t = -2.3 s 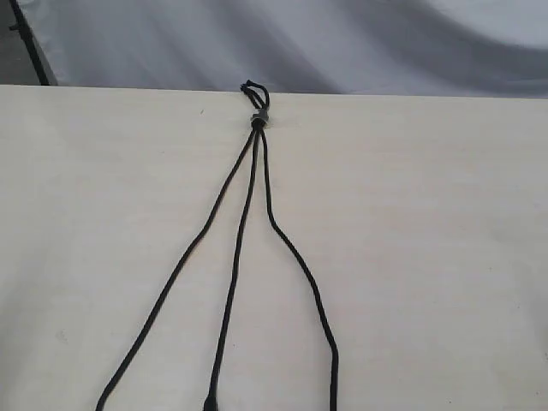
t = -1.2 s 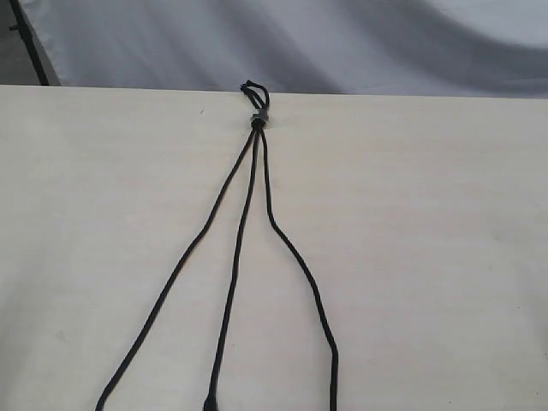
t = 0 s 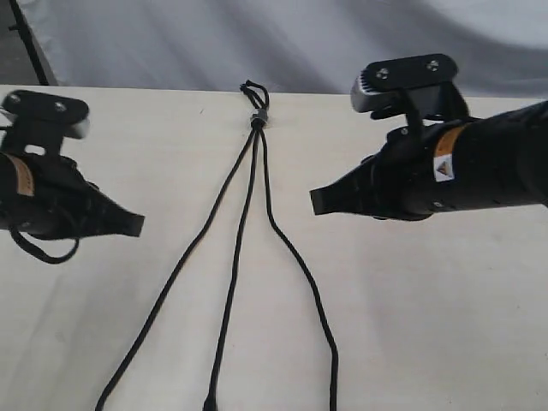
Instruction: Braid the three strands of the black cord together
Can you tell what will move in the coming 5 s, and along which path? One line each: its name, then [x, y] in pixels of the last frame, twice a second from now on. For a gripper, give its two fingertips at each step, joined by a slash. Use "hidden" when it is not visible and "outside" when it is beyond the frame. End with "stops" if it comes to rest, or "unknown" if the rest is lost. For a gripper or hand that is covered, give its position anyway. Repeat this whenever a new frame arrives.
black three-strand cord: [238, 255] [238, 255] [236, 255] [226, 244] [215, 239] [210, 240] [209, 241] [209, 241] [212, 242] [226, 240] [255, 221]
robot's left gripper: [108, 218]/[109, 218] [207, 279]/[237, 295] [239, 299]/[260, 311] [226, 260]/[228, 261] [110, 225]/[111, 226] [102, 248]/[115, 252] [95, 193]/[110, 195] [24, 166]/[28, 166] [26, 157]/[30, 157] stops
robot's right gripper: [355, 192]/[355, 192] [448, 186]/[448, 186] [446, 179]/[446, 179] [445, 180]/[445, 180] [444, 179]/[444, 179] [442, 180]/[442, 180] [411, 187]/[411, 187] [201, 245]/[220, 236] [134, 295]/[177, 275] [169, 301]/[170, 300] [333, 161]/[334, 161]

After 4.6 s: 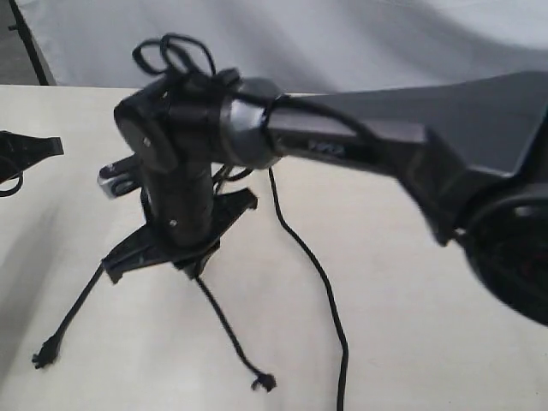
black three-strand cord: [230, 238] [262, 217] [283, 236] [285, 237] [288, 238] [290, 239] [291, 239] [292, 239] [293, 239] [271, 231] [237, 225]
robot's left gripper: [27, 155]/[31, 154] [27, 155]/[31, 154] [27, 154]/[31, 153] [27, 154]/[31, 153] [88, 163]/[92, 162] [273, 227]/[297, 239] [308, 281]/[347, 298] [313, 278]/[353, 296] [332, 287]/[371, 302] [317, 285]/[319, 286] [114, 189]/[116, 190]
robot's right gripper: [185, 278]/[186, 277] [354, 171]/[355, 170] [419, 250]/[421, 250] [422, 247]/[433, 245] [419, 209]/[455, 202] outside outside outside outside stops

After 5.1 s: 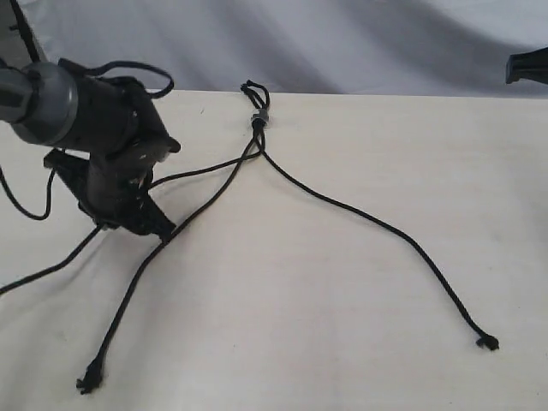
black three-strand cord: [230, 224] [251, 239] [256, 243] [250, 240] [250, 240] [250, 240] [250, 240] [252, 239] [262, 223] [279, 218] [266, 225]
robot's left gripper: [110, 221]/[112, 222] [219, 322]/[220, 324] [163, 232]/[165, 233] [117, 256]/[128, 260] [110, 209]/[122, 213] [82, 192]/[83, 192] stops
robot's right gripper: outside outside outside outside [416, 140]/[416, 140] [288, 288]/[295, 285] [219, 339]/[261, 311] [227, 351]/[244, 338] [303, 244]/[304, 242] [405, 225]/[407, 223] [356, 327]/[357, 325]

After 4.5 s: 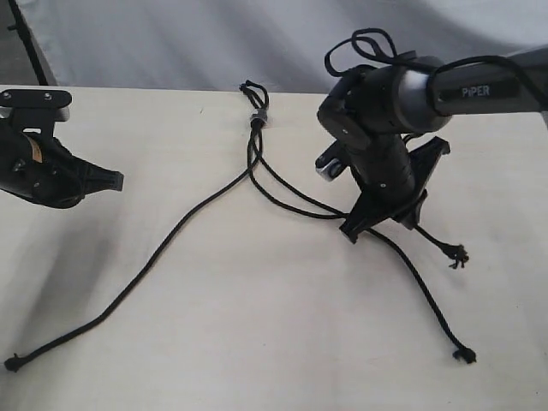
black three-strand cord: [279, 218] [266, 225] [253, 233] [263, 233] [271, 234] [271, 235] [267, 233] [249, 225] [230, 221] [229, 225] [232, 227]
robot's left gripper: [84, 191]/[85, 191] [84, 191]/[85, 191] [84, 191]/[85, 191] [84, 191]/[85, 192] [169, 216]/[170, 217] [265, 272]/[298, 298] [306, 303]/[337, 332] [286, 298]/[288, 300] [125, 208]/[127, 209] [129, 238]/[130, 238] [135, 250]/[137, 251]
robot's right gripper: [405, 225]/[407, 223] [356, 327]/[357, 325] [368, 202]/[370, 201] [424, 202]/[426, 201] [419, 222]/[421, 221] [417, 228]/[419, 228] [417, 228]/[419, 228] [417, 228]/[419, 228] [418, 228]/[420, 228] [419, 230]/[421, 229] [419, 235]/[429, 232]

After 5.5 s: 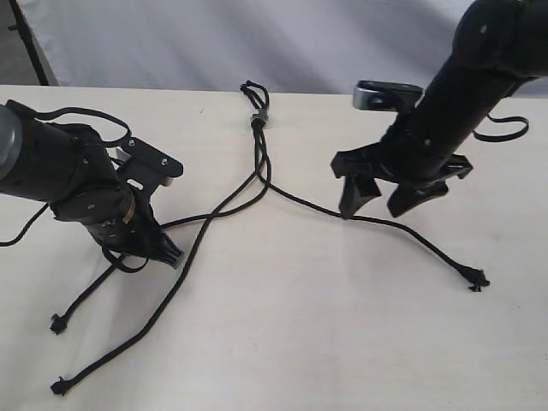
black three-strand cord: [235, 228] [233, 228] [233, 228] [233, 228] [236, 227] [240, 229] [254, 230] [267, 231] [279, 231] stops
robot's left gripper: [141, 252]/[143, 253] [67, 197]/[112, 207] [4, 176]/[52, 169] [15, 166]/[61, 158] [16, 165]/[61, 157] [16, 165]/[61, 157] [16, 165]/[61, 157] [47, 166]/[91, 164] [110, 189]/[152, 203] [126, 245]/[161, 266] [133, 261]/[166, 281]
robot's right gripper: [340, 214]/[387, 213] [240, 279]/[293, 259] [125, 321]/[181, 294] [134, 319]/[187, 296] [175, 329]/[226, 300] [166, 305]/[219, 277] [185, 322]/[232, 291] [281, 297]/[282, 296] [326, 257]/[327, 257] [325, 259]/[325, 259] [320, 281]/[320, 281]

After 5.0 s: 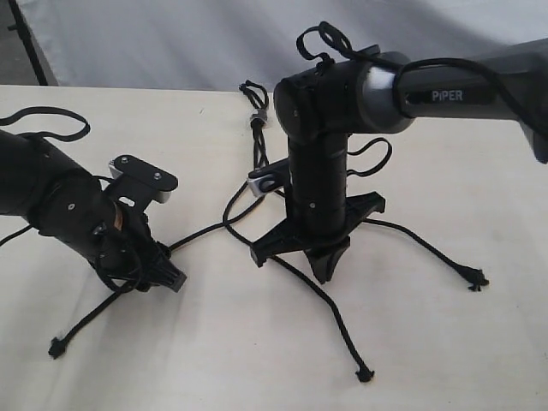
black three-strand cord: [278, 231] [279, 232] [279, 232] [278, 230] [278, 223] [277, 220] [277, 221] [277, 222] [278, 224] stops
robot's left gripper: [133, 261]/[166, 281] [156, 266]/[158, 267] [156, 266]/[157, 267] [156, 267]/[157, 267] [134, 280]/[136, 281] [136, 278]/[137, 279] [134, 280]/[135, 281] [134, 280]/[135, 281] [135, 279]/[136, 279] [128, 264]/[157, 279] [190, 238]/[224, 255]
robot's right gripper: [320, 281]/[320, 281] [313, 291]/[356, 266] [310, 301]/[332, 288] [306, 317]/[308, 316] [374, 213]/[375, 211] [395, 253]/[396, 252] [283, 278]/[284, 277] [371, 201]/[372, 200] [395, 210]/[396, 209] [369, 232]/[417, 200] [359, 239]/[372, 234]

